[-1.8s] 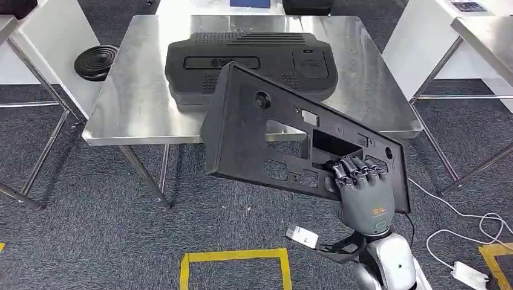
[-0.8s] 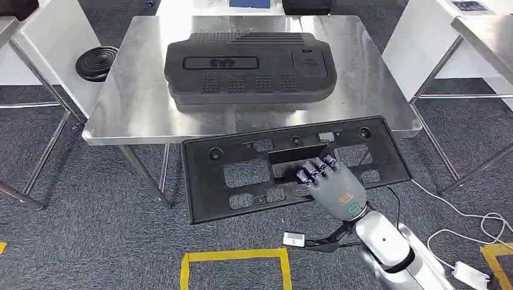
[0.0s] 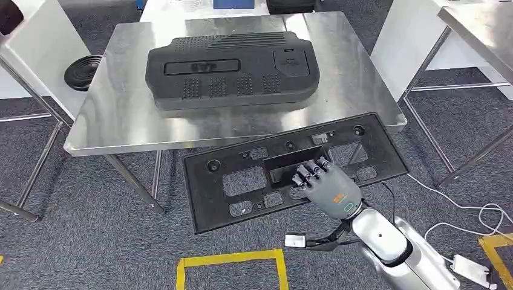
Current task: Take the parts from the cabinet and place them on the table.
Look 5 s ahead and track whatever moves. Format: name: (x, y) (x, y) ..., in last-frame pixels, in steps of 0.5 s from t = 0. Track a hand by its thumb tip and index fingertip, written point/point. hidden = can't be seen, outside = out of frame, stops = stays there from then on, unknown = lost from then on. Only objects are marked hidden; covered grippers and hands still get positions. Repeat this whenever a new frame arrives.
black plastic license plate holder: (289, 170) (287, 167) (285, 168) (284, 166) (285, 154) (286, 139) (286, 126) (282, 117) (269, 121) (243, 138) (235, 144)
right robot hand: (301, 192)/(293, 176) (299, 191)/(292, 175) (297, 191)/(290, 175) (294, 188)/(287, 173) (293, 176)/(286, 161) (294, 159)/(287, 144) (292, 143)/(286, 129) (287, 133)/(280, 120) (275, 137)/(268, 124) (255, 152)/(248, 139) (235, 160)/(226, 141)

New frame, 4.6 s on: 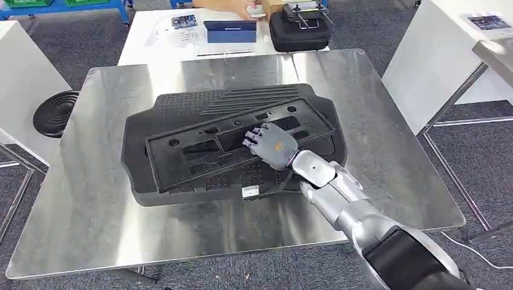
black plastic license plate holder: (237, 142) (234, 144) (231, 147) stops
right robot hand: (251, 155)/(244, 142) (231, 161)/(221, 141) (211, 167)/(199, 140) (191, 173)/(177, 139) (178, 176)/(167, 140) (168, 178)/(159, 138) (156, 174)/(147, 128) (139, 173)/(126, 120) (143, 171)/(125, 113) (181, 164)/(161, 104) (213, 161)/(193, 99)

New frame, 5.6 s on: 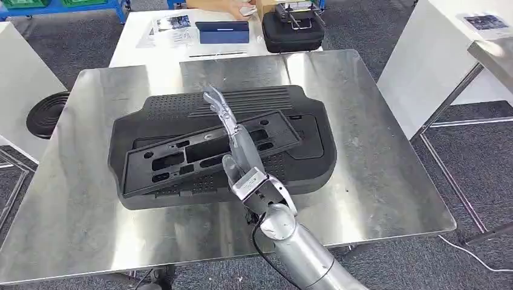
black plastic license plate holder: (212, 151) (232, 135) (235, 123) (237, 111) (238, 103) (237, 103) (236, 103) (235, 102) stops
right robot hand: (225, 157)/(204, 95) (222, 160)/(200, 98) (216, 161)/(191, 97) (209, 161)/(182, 97) (209, 164)/(182, 102) (217, 169)/(195, 113) (225, 174)/(207, 124) (240, 177)/(225, 132) (259, 180)/(246, 136) (278, 182)/(267, 140) (295, 186)/(286, 143)

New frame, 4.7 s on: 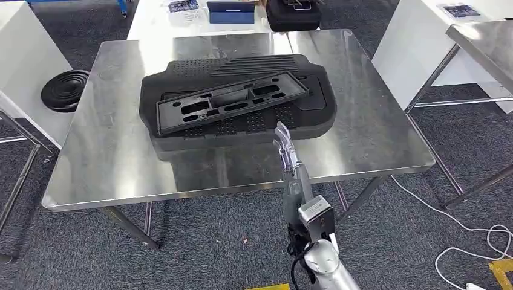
black plastic license plate holder: (231, 102) (232, 102) (225, 97) (216, 91) (232, 78) (227, 70) (229, 58) (233, 45) (235, 29) (239, 17) (240, 8)
right robot hand: (286, 183)/(275, 142) (301, 187)/(293, 143) (314, 199)/(306, 149) (328, 211)/(318, 156) (333, 214)/(325, 158) (341, 215)/(334, 158) (343, 215)/(336, 158) (344, 214)/(336, 157) (349, 208)/(347, 169) outside outside

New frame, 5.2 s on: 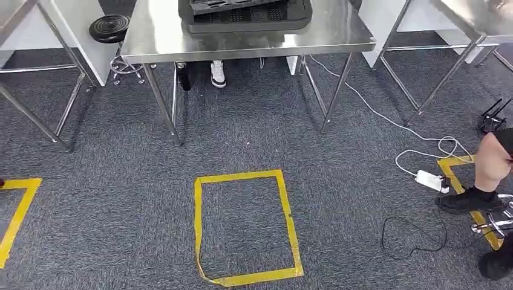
black plastic license plate holder: (239, 4) (228, 1) hidden hidden hidden hidden hidden hidden hidden hidden hidden

